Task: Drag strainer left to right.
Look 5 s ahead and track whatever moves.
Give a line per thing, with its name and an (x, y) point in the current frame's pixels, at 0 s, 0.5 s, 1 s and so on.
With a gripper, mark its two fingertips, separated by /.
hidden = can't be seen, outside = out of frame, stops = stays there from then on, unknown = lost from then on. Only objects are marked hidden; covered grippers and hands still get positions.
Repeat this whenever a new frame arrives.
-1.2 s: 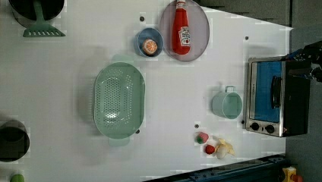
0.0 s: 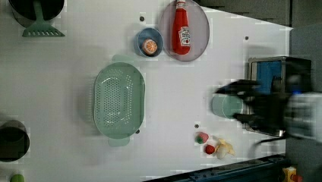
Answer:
green oval strainer: (119, 101) (119, 101) (119, 101) (122, 101) (126, 102) (128, 102) (140, 99) (164, 98) (185, 96) (197, 94) (201, 94)
black robot gripper: (214, 93)/(232, 116) (173, 92)/(185, 119) (137, 94)/(144, 121) (131, 95)/(137, 120) (129, 94)/(134, 118) (128, 94)/(132, 118) (147, 87)/(149, 110) (167, 86)/(168, 109) (189, 85)/(190, 106) (200, 83)/(202, 104) (204, 82)/(207, 102)

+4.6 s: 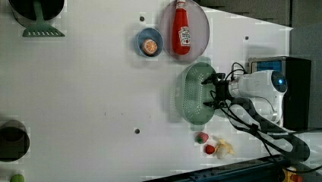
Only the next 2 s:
black robot gripper: (201, 83)/(203, 104) (206, 81)/(209, 101) (245, 66)/(251, 88) (284, 52)/(292, 74) (304, 44)/(314, 67)

